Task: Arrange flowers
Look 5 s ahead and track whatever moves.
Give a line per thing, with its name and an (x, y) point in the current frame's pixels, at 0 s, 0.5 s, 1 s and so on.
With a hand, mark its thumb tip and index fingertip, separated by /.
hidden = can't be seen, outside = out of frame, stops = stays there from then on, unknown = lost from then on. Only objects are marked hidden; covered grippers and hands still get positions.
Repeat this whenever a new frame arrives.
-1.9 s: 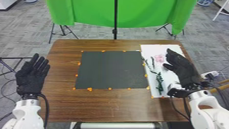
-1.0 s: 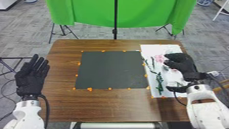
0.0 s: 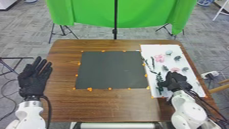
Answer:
dark green leafy sprig: (160, 83) (159, 84) (155, 83) (140, 80) (125, 76) (111, 74) (98, 75) hidden hidden hidden hidden
left hand: (29, 64)/(39, 57) (30, 65)/(40, 58) (30, 66)/(40, 59) (30, 67)/(41, 60) (30, 68)/(41, 61) (33, 68)/(44, 61) (41, 64)/(51, 58) (42, 64)/(52, 58) (38, 66)/(49, 60) stops
right hand: (158, 84)/(167, 76) (156, 84)/(161, 76) (151, 82)/(154, 75) (136, 77)/(140, 70) (122, 72)/(126, 66) (109, 71)/(113, 65) (97, 76)/(101, 69) (90, 79)/(94, 72) (86, 81)/(90, 73) (84, 82)/(88, 74) (84, 82)/(88, 74)

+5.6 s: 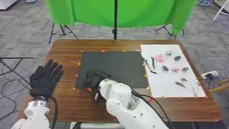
branched sprig with yellow-green buds: (188, 87) (188, 87) (188, 87) (188, 87) (188, 87) (189, 86) (177, 81) (144, 71) (115, 80) (108, 81) (108, 82)
left hand: (40, 66)/(51, 60) (38, 68)/(49, 62) (31, 70)/(42, 63) (24, 69)/(36, 61) (21, 69)/(33, 61) (19, 68)/(31, 60) (22, 68)/(34, 60) (25, 68)/(37, 60) (33, 66)/(44, 59) (37, 65)/(49, 58) (36, 68)/(48, 61)
right hand: (85, 83)/(88, 73) (83, 74)/(88, 66) (150, 55)/(155, 49) (175, 69)/(181, 63) (183, 78)/(192, 71) (184, 83)/(190, 78) (174, 79)/(178, 75) (142, 69)/(145, 64) (113, 76)/(115, 70) (105, 79)/(108, 73) (106, 80)/(108, 75)

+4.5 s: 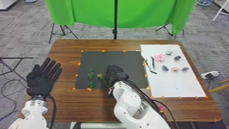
left hand: (37, 65)/(49, 58) (36, 68)/(48, 61) (36, 69)/(48, 62) (36, 70)/(48, 63) (34, 71)/(46, 63) (32, 73)/(44, 66) (35, 71)/(46, 64) stops
right hand: (105, 79)/(108, 73) (106, 80)/(108, 75) (106, 81)/(110, 75) (105, 79)/(110, 72) (109, 74)/(115, 67) (142, 73)/(146, 66) (118, 87)/(123, 78) (113, 86)/(117, 78) (121, 81)/(126, 73) (134, 73)/(138, 67) (146, 66)/(151, 60)

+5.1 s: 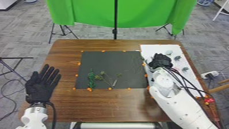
thin dark forked sprig: (150, 65) (149, 65) (148, 67) (139, 72) (129, 79) (126, 81) (125, 81) (125, 81) (125, 81) stops
left hand: (35, 72)/(47, 65) (36, 72)/(48, 65) (36, 73)/(48, 66) (38, 73)/(49, 66) (40, 72)/(51, 66) (40, 72)/(52, 66) (40, 72)/(52, 66) stops
right hand: (148, 64)/(153, 59) (148, 65)/(151, 59) (148, 65)/(152, 61) (140, 68)/(144, 64) (130, 77)/(133, 73) (129, 78)/(134, 73) (130, 78)/(137, 73) (127, 86)/(135, 79) (125, 91)/(132, 82) (123, 90)/(130, 82) (128, 84)/(135, 77)

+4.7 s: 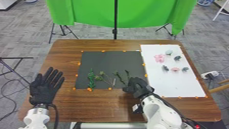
small blue-gray flower: (165, 68) (165, 68) (165, 68) (165, 68) (162, 69) hidden hidden hidden hidden (85, 79) (85, 79)
right hand: (123, 89)/(130, 81) (132, 80)/(138, 74) (148, 71)/(153, 66) (163, 67)/(167, 61) (161, 70)/(163, 65) (138, 69)/(140, 63) (88, 69)/(87, 63) (84, 71)/(82, 65) (81, 74)/(79, 67) (82, 73)/(80, 66) (106, 62)/(104, 54)

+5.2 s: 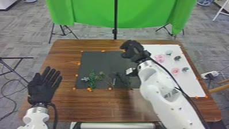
small pink rose: (175, 71) (175, 71) hidden (175, 75) (163, 66) (119, 57) (96, 61) (91, 64) (89, 65) stops
left hand: (38, 73)/(48, 67) (37, 74)/(47, 67) (39, 75)/(50, 69) (40, 76)/(51, 71) (39, 77)/(50, 72) (38, 76)/(49, 70) (38, 69)/(50, 63) (38, 67)/(50, 61) (37, 67)/(49, 61) (36, 70)/(47, 63) (35, 73)/(46, 66)
right hand: (122, 56)/(121, 47) (174, 64)/(175, 57) (172, 71)/(173, 63) (172, 74)/(173, 68) (161, 66)/(163, 60) (118, 56)/(118, 50) (95, 61)/(93, 54) (91, 65)/(89, 58) (99, 63)/(98, 55) (121, 52)/(122, 45) (144, 42)/(147, 34)

